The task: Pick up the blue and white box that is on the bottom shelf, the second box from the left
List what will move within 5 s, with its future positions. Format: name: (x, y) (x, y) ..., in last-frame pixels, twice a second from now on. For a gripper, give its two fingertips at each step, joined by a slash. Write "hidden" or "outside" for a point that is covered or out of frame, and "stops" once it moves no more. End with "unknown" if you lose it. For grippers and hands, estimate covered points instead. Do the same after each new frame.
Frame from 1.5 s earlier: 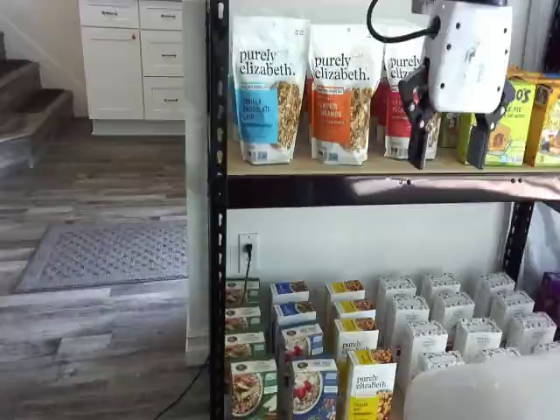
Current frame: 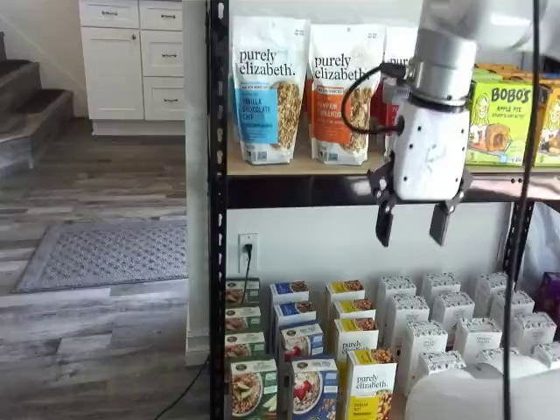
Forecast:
white gripper with black fingers: (384, 246)/(439, 245) (373, 278)/(426, 276) (361, 311)/(412, 308) (345, 329)/(394, 326) (330, 346)/(377, 344) (327, 352)/(373, 349) (324, 357)/(368, 355) (321, 369)/(363, 365) (312, 377)/(354, 374) (306, 384)/(347, 380) (304, 384)/(344, 379)

